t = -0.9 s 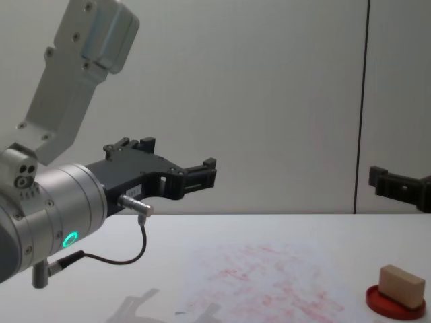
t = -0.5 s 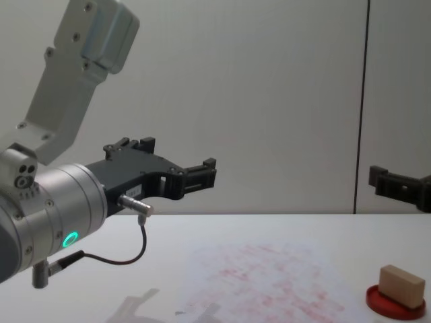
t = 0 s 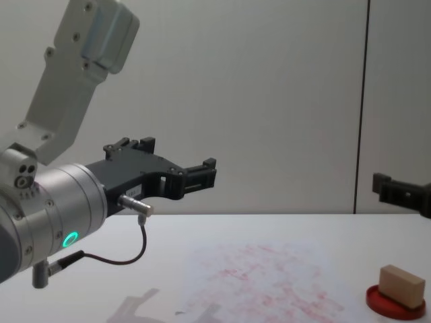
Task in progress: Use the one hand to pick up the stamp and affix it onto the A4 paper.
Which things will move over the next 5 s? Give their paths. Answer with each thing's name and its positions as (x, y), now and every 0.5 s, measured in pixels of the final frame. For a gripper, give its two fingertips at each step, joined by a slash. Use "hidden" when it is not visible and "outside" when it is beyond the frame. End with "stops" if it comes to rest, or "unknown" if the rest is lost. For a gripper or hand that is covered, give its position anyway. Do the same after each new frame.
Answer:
wooden block stamp: (401, 287) (401, 287) (401, 287) (401, 287) (401, 286) (393, 279) (357, 253) (331, 261) (315, 280) (311, 297) (312, 306)
right gripper: (378, 182)/(430, 163) (385, 230)/(430, 210) (382, 256)/(424, 239) (382, 278)/(417, 265) (390, 282)/(407, 274) (384, 275)/(399, 268) (350, 248)/(365, 242) (324, 257)/(339, 250) (307, 275)/(322, 268) (303, 293)/(318, 286) (304, 302)/(318, 295)

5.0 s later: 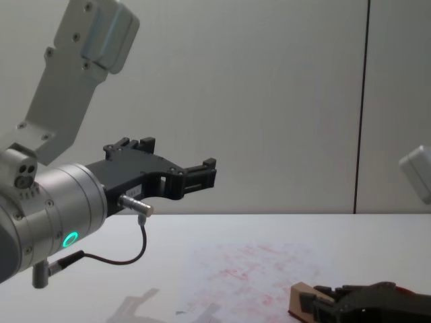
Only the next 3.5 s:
wooden block stamp: (312, 306) (315, 306) (322, 266) (356, 238) (385, 258) (396, 271) (401, 285) (401, 285)
right gripper: (304, 302)/(318, 295) (306, 301)/(321, 294) (315, 260)/(329, 254) (349, 233)/(364, 227) (378, 254)/(393, 248) (389, 267)/(404, 261) (388, 275)/(408, 266) (377, 269)/(417, 253)

